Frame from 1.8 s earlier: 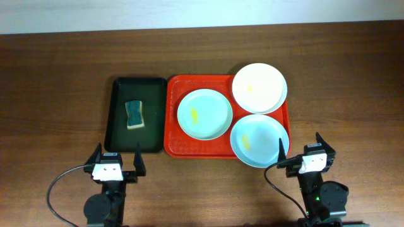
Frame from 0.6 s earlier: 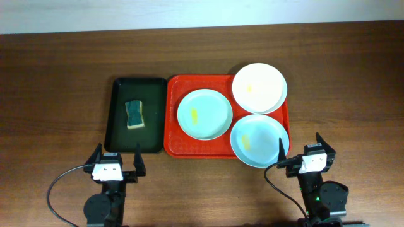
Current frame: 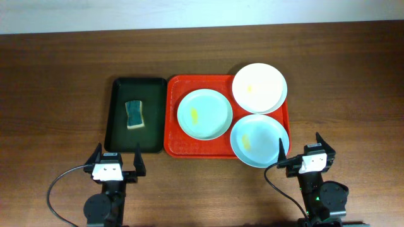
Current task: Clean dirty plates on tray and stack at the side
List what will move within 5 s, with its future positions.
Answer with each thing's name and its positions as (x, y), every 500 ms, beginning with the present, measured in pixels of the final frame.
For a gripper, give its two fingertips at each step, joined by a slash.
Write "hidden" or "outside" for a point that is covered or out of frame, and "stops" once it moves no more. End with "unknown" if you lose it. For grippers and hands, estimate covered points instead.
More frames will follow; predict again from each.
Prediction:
robot's left gripper: (102, 144)/(136, 143) (102, 144)/(136, 143) (102, 144)/(136, 143) (102, 144)/(137, 143) (99, 143)/(136, 145) (109, 129)/(145, 134) (127, 119)/(134, 120) (122, 115)/(125, 114) (113, 110)/(130, 106) (120, 106)/(122, 106) (117, 104)/(124, 103)

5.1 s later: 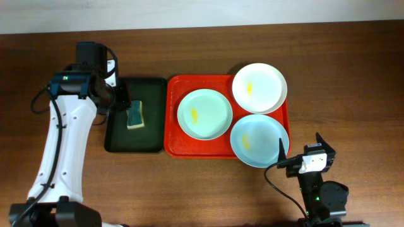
green and yellow sponge: (134, 114) (134, 114) (134, 114) (134, 114) (134, 114) (134, 114) (134, 114) (134, 114) (134, 116) (123, 94) (121, 92)
robot's left gripper: (116, 105)/(125, 103) (117, 105)/(130, 102) (121, 105)/(132, 103) (126, 110)/(137, 108) (129, 114)/(139, 112) (128, 113)/(137, 111) (129, 112)/(138, 110) (130, 115)/(138, 114) (134, 117)/(134, 117) (119, 89)/(119, 89) (120, 92)/(120, 92)

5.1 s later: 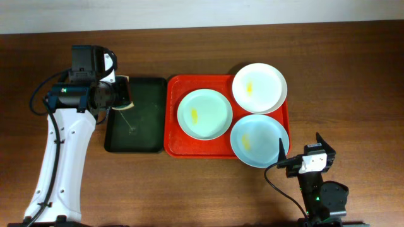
green and yellow sponge: (121, 93) (122, 95) (127, 101) (133, 104) (154, 102) (178, 100) (181, 97) (180, 96) (176, 98) (165, 99) (155, 101)
robot's left gripper: (120, 93)/(120, 93) (120, 95)/(120, 95) (126, 102)/(126, 102) (139, 103)/(139, 103) (149, 98)/(149, 98) (181, 99)/(181, 99) (179, 94)/(179, 94) (179, 94)/(179, 94) (177, 100)/(177, 100) (162, 99)/(162, 99) (153, 99)/(153, 99)
robot's right gripper: (284, 136)/(318, 135) (284, 136)/(318, 135) (284, 136)/(318, 135) (284, 136)/(318, 135) (284, 136)/(318, 135) (284, 136)/(318, 135) (284, 136)/(318, 135) (284, 136)/(318, 135) (292, 135)/(328, 135) (276, 137)/(310, 130) (287, 128)/(322, 126)

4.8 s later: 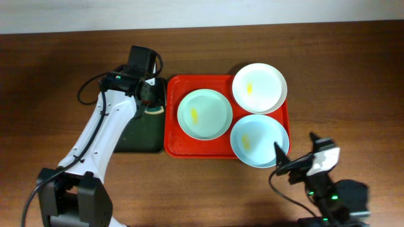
green and yellow sponge: (155, 100) (155, 102) (161, 102) (167, 102) (168, 105) (177, 106) (184, 112) (192, 113) (193, 110) stops
robot's left gripper: (153, 98)/(153, 98) (155, 101)/(155, 101) (156, 104)/(156, 104) (166, 100)/(166, 100) (167, 103)/(167, 103) (177, 103)/(177, 103) (186, 113)/(186, 113) (195, 113)/(195, 113) (201, 108)/(201, 108) (193, 100)/(193, 100) (190, 102)/(190, 102)
robot's right gripper: (280, 138)/(313, 133) (275, 110)/(287, 111) (240, 112)/(252, 113) (232, 108)/(240, 108) (230, 112)/(232, 112) (230, 113)/(230, 113) (229, 114)/(230, 114) stops

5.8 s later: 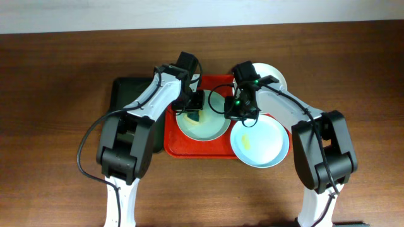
green and yellow sponge: (194, 111) (190, 107) (185, 103) (194, 110) (200, 114) (190, 111) (196, 114) (189, 114) (169, 113) (148, 113) (140, 112)
robot's left gripper: (199, 111)/(199, 111) (210, 111)/(210, 111) (188, 102)/(188, 102) (187, 112)/(187, 112) (207, 116)/(207, 116) (188, 106)/(188, 106) (198, 112)/(198, 112) (182, 110)/(182, 110) (141, 103)/(141, 103) (138, 108)/(140, 108) (129, 102)/(144, 100)

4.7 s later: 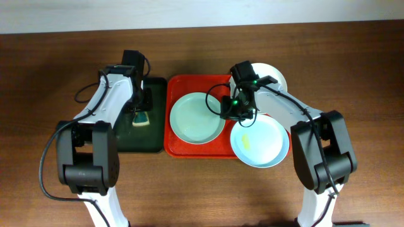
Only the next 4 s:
pale green plate: (198, 118) (198, 118) (198, 114) (198, 97) (177, 85) (156, 73) (139, 61) (138, 55) (142, 59)
robot's left gripper: (132, 110)/(146, 108) (111, 82)/(141, 76) (100, 80)/(135, 73) stops
robot's right gripper: (223, 117)/(228, 118) (224, 116)/(229, 117) (227, 119)/(227, 119) (224, 96)/(224, 96) (184, 97)/(185, 97) (174, 76)/(174, 76) (172, 54)/(172, 54) stops

